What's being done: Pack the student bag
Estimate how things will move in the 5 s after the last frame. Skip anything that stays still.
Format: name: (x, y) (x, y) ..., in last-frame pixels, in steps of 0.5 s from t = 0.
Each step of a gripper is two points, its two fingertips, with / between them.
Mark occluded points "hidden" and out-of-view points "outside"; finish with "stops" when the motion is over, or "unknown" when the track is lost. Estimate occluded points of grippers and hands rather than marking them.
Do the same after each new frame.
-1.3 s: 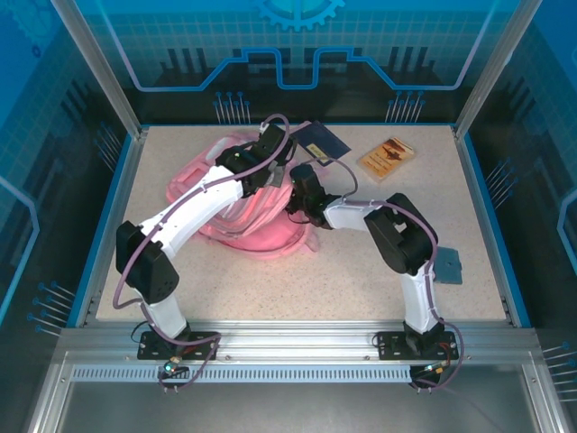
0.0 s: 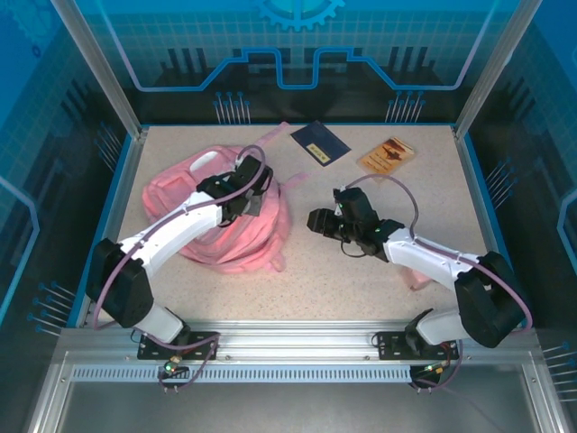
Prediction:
dark blue book: (320, 143) (320, 143) (320, 143) (320, 143) (330, 172) (340, 202) (343, 207) (341, 215) (331, 244) stops
robot's left gripper: (242, 198)/(243, 198) (223, 205)/(252, 205) (219, 208)/(253, 204) (222, 209)/(256, 205) (227, 210)/(260, 206) (232, 212)/(264, 208) (233, 212)/(265, 206) (234, 212)/(266, 206) (248, 213)/(278, 208) (301, 226)/(324, 226) (308, 241)/(324, 240)
robot's right gripper: (310, 220)/(322, 223) (310, 168)/(327, 173) (315, 157)/(328, 162) (312, 157)/(324, 161) (324, 184)/(336, 188) (348, 229)/(363, 232) (321, 192)/(335, 196) (307, 207)/(322, 209) (327, 260)/(342, 261) (356, 232)/(373, 238) (354, 242)/(363, 246)

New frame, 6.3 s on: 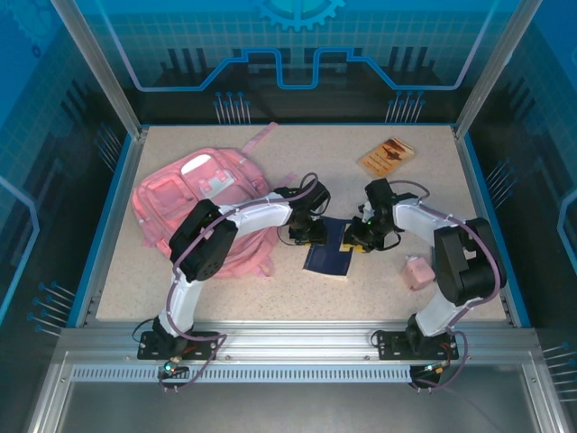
dark blue book: (330, 246) (324, 234) (319, 222) (308, 208) (296, 190) (287, 168) (285, 168) (294, 175) (309, 182) (314, 188) (319, 193)
robot's left gripper: (312, 245)/(321, 245) (308, 243)/(327, 244) (290, 222)/(314, 213) (305, 211)/(308, 209) (284, 178)/(286, 176) (278, 165)/(279, 162) (276, 167)/(277, 164) (259, 191)/(272, 169) (213, 212)/(245, 208) (218, 232)/(238, 239) (222, 234)/(228, 237)
robot's right gripper: (345, 245)/(351, 248) (346, 239)/(347, 240) (337, 217)/(337, 218) (337, 206)/(345, 214) (335, 198)/(346, 218) (306, 176)/(308, 201) (297, 176)/(296, 188) (310, 188)/(311, 189) (326, 198)/(327, 198) (330, 200)/(332, 200) (334, 202)/(335, 202)

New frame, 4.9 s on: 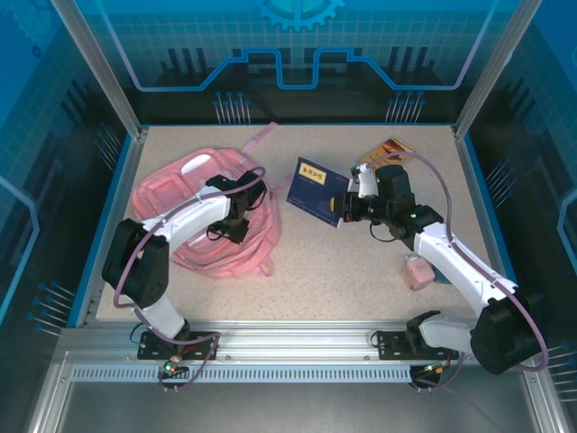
pink backpack: (207, 211) (223, 210) (239, 209) (250, 206) (255, 203) (255, 203) (254, 203) (248, 206) (235, 213) stops
dark blue book: (318, 192) (322, 198) (326, 205) (314, 209) (282, 197) hidden hidden hidden hidden hidden hidden
robot's left gripper: (219, 232)/(231, 238) (227, 214)/(228, 214) (236, 182)/(237, 182) (252, 178)/(253, 178) (258, 175)/(259, 175) (259, 175)/(260, 175) (257, 174)/(258, 174) (252, 187)/(253, 187) (228, 211)/(257, 213) (222, 214)/(255, 212) (222, 214)/(255, 212)
robot's right gripper: (333, 202)/(334, 202) (345, 201)/(346, 201) (346, 213)/(348, 213) (332, 224)/(333, 225) (295, 207)/(296, 208) (269, 199)/(272, 201) (263, 201)/(271, 209) (308, 213)/(318, 219) (356, 178)/(380, 191) (367, 156)/(387, 169) (358, 156)/(376, 169)

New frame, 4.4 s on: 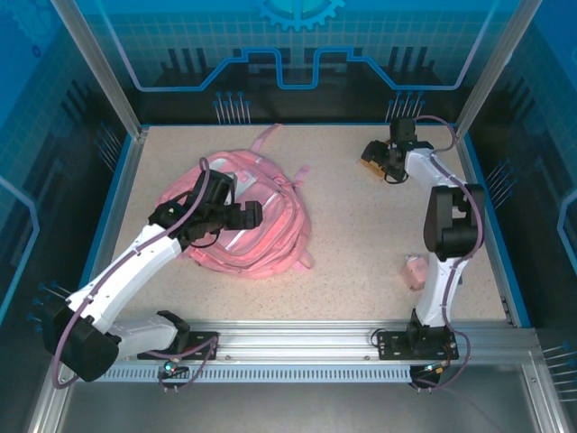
orange paperback book: (386, 159) (386, 159) (374, 195) (361, 232) (359, 242) (359, 243) (358, 242) (356, 241) (351, 229) (338, 207) (322, 194)
robot's left gripper: (222, 214)/(255, 212) (222, 214)/(255, 212) (227, 216)/(260, 213) (250, 213)/(280, 210) (295, 218)/(322, 217) (329, 239)/(348, 239) (332, 248)/(343, 249) (333, 249)/(342, 250) (323, 238)/(347, 240) (306, 211)/(329, 202) (316, 197)/(321, 193)
robot's right gripper: (368, 158)/(389, 171) (359, 155)/(377, 168) (353, 178)/(372, 190) (337, 241)/(358, 249) (358, 226)/(381, 235) (366, 238)/(384, 245) (362, 243)/(377, 248) (367, 241)/(373, 243) (369, 232)/(370, 233) (351, 205)/(351, 205) (345, 197)/(345, 198)

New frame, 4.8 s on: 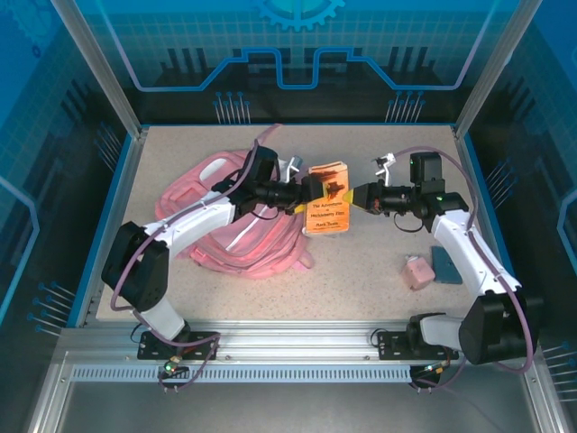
orange paperback book: (326, 198) (315, 188) (291, 170) (282, 160) (284, 161) (309, 175) (346, 187) (347, 193) (348, 196) (333, 207) (307, 223)
robot's left gripper: (313, 204)/(326, 195) (309, 189)/(312, 186) (278, 173)/(281, 169) (275, 158)/(276, 154) (272, 163)/(274, 158) (256, 203)/(276, 188) (252, 226)/(275, 230) (252, 230)/(266, 236) (252, 234)/(265, 240) (251, 216)/(253, 217) (247, 190)/(249, 191)
robot's right gripper: (345, 198)/(345, 198) (341, 189)/(350, 200) (309, 180)/(315, 201) (298, 166)/(297, 190) (299, 168)/(298, 174) (328, 176)/(330, 180) (358, 191)/(363, 194) (358, 196)/(363, 199) (359, 199)/(363, 202) (359, 204)/(363, 206) (322, 221)/(326, 223)

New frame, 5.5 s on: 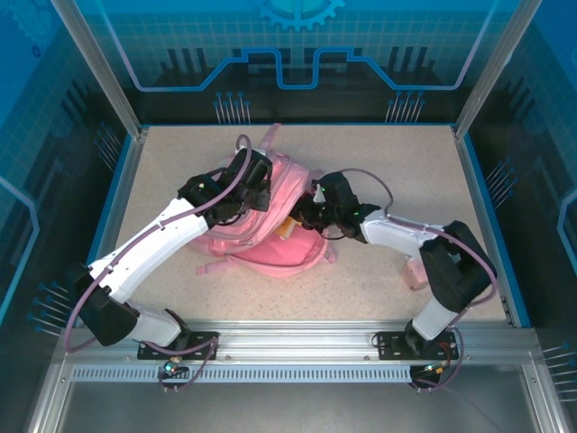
pink backpack: (257, 213) (258, 213) (259, 210) (263, 203) (259, 203) (258, 203) (256, 201) (252, 198) stops
robot's left gripper: (257, 188)/(258, 189) (257, 187)/(259, 187) (260, 184)/(261, 185) (281, 176)/(292, 175) (249, 206)/(274, 202) (235, 267)/(253, 263) (244, 270)/(257, 267) (241, 264)/(253, 260) (238, 250)/(247, 246) (241, 245)/(247, 244) (236, 253)/(244, 251)
robot's right gripper: (285, 212)/(289, 215) (263, 199)/(273, 211) (291, 199)/(301, 212) (336, 211)/(352, 223) (323, 209)/(343, 218) (301, 217)/(318, 222) (291, 222)/(301, 225) (281, 206)/(283, 207) (278, 199)/(278, 200) stops

